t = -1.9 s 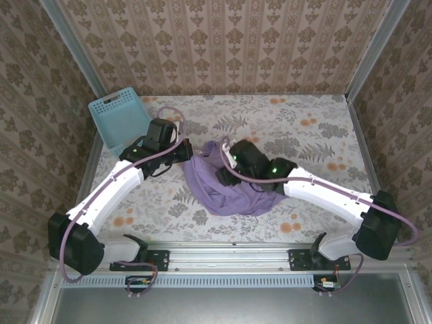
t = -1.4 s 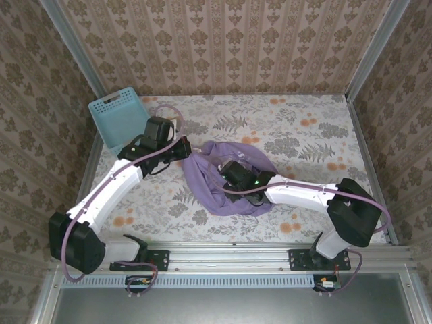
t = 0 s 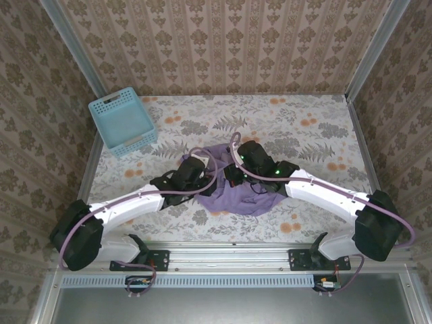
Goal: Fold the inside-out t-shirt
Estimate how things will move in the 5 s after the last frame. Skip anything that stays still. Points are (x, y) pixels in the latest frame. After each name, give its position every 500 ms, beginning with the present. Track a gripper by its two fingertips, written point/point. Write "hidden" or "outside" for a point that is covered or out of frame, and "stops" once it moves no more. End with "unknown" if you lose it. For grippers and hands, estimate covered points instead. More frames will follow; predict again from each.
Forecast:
robot's left gripper: (210, 181)/(215, 182) (220, 178)/(220, 178) (213, 166)/(213, 166) (215, 163)/(215, 164) (214, 163)/(214, 163) (213, 163)/(213, 163) (212, 162)/(213, 162) (213, 163)/(214, 163) (212, 160)/(213, 160) (212, 156)/(213, 156) (207, 172)/(217, 173)
robot's right gripper: (225, 171)/(226, 170) (236, 161)/(237, 160) (232, 176)/(241, 172) (222, 180)/(227, 177) (219, 181)/(222, 179) (220, 179)/(226, 176) (222, 176)/(228, 174) (219, 176)/(224, 173) (221, 173)/(221, 173) (231, 170)/(232, 170) (231, 162)/(232, 162)

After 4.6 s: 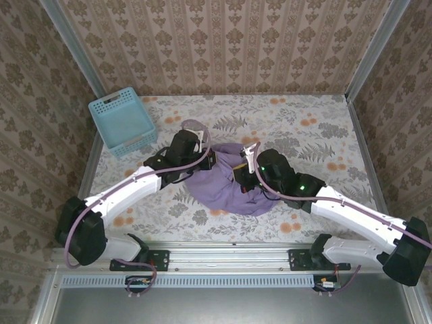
robot's left gripper: (214, 156)/(214, 156) (206, 176)/(217, 177) (216, 183)/(220, 184) (214, 181)/(214, 181) (215, 181)/(215, 181) (215, 181)/(215, 181) (215, 181)/(215, 181) (214, 182)/(215, 182) (210, 180)/(210, 180) (221, 179)/(221, 179) (215, 176)/(220, 178)
robot's right gripper: (234, 170)/(234, 170) (233, 159)/(233, 159) (233, 159)/(233, 159) (230, 156)/(237, 154) (226, 175)/(232, 173) (229, 171)/(236, 170) (225, 167)/(233, 166) (227, 167)/(229, 166) (235, 166)/(235, 166) (239, 158)/(239, 158) (236, 145)/(237, 145)

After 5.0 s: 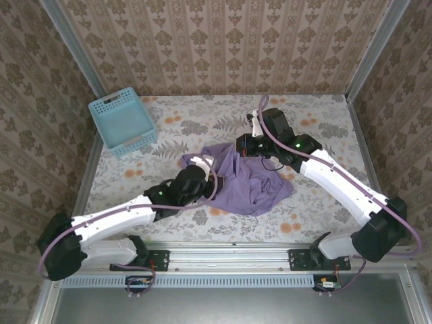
robot's left gripper: (215, 176)/(221, 178) (226, 183)/(229, 184) (229, 189)/(229, 189) (223, 187)/(231, 193) (229, 180)/(234, 182) (232, 177)/(237, 181) (232, 181)/(238, 185) (230, 184)/(235, 188) (230, 182)/(236, 186) (236, 179)/(236, 179) (231, 186)/(231, 186)
robot's right gripper: (236, 145)/(237, 145) (233, 150)/(234, 150) (264, 140)/(265, 140) (249, 161)/(250, 161) (242, 160)/(242, 160) (248, 158)/(248, 158) (248, 157)/(249, 157) (246, 159)/(246, 159) (244, 161)/(244, 161) (246, 159)/(247, 159) (252, 159)/(253, 158)

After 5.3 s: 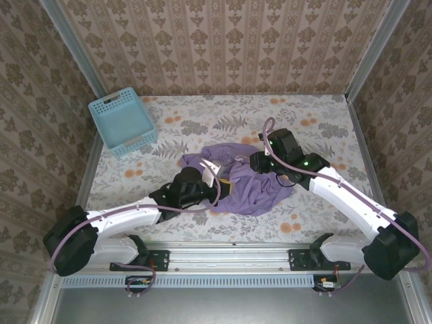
robot's left gripper: (232, 184)/(232, 184) (225, 186)/(226, 186) (222, 188)/(223, 188) (220, 188)/(221, 188) (220, 181)/(226, 184) (240, 168)/(252, 176) (252, 178)/(263, 192) (234, 171)/(235, 171) (234, 175)/(235, 176) (227, 175)/(236, 179) (235, 177)/(247, 186)
robot's right gripper: (252, 160)/(259, 159) (234, 192)/(240, 190) (227, 191)/(235, 190) (227, 190)/(230, 189) (247, 196)/(248, 196) (267, 207)/(268, 207) (268, 206)/(268, 206) (269, 203)/(269, 203) (260, 195)/(261, 195) (265, 195)/(265, 195) (265, 195)/(265, 195)

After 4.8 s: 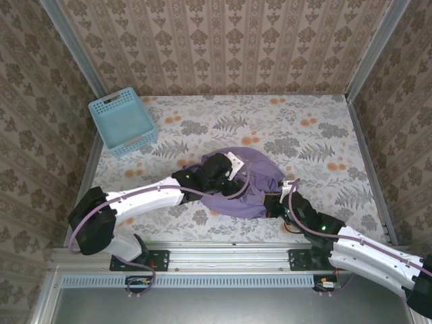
robot's left gripper: (233, 176)/(244, 185) (240, 183)/(250, 190) (242, 183)/(243, 183) (241, 181)/(241, 181) (242, 181)/(242, 181) (236, 175)/(237, 176) (223, 161)/(223, 162) (220, 163)/(230, 164) (239, 169)/(249, 173) (235, 178)/(235, 178) (241, 177)/(242, 178)
robot's right gripper: (265, 195)/(265, 195) (265, 195)/(265, 195) (266, 195)/(267, 195) (264, 196)/(270, 195) (261, 197)/(269, 196) (266, 193)/(266, 193) (266, 188)/(266, 188) (264, 189)/(265, 189) (261, 189)/(261, 189) (261, 204)/(262, 204) (258, 188)/(266, 187)

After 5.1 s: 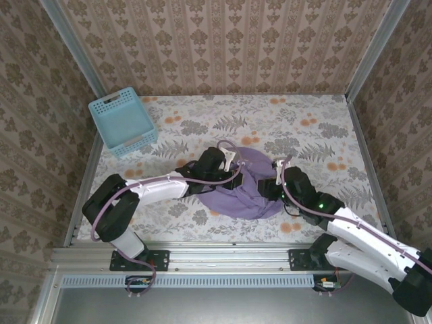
purple t-shirt: (239, 183) (238, 183) (238, 183) (238, 183) (238, 183) (238, 183) (235, 182) (232, 182) (230, 182) (221, 180) (193, 157)
robot's left gripper: (241, 178)/(242, 178) (242, 162)/(243, 162) (238, 162)/(244, 162) (203, 161)/(218, 160) (191, 178)/(202, 177) (199, 173)/(199, 173) (196, 166)/(197, 166) (191, 169)/(191, 169) (188, 169)/(188, 169) (187, 159)/(187, 159) (213, 118)/(213, 118)
robot's right gripper: (259, 182)/(267, 180) (260, 187)/(267, 186) (265, 186)/(273, 187) (262, 190)/(264, 190) (274, 187)/(275, 187) (268, 175)/(280, 177) (256, 173)/(256, 173) (257, 172)/(257, 172) (262, 170)/(266, 169) (255, 163)/(270, 161) (260, 162)/(277, 162)

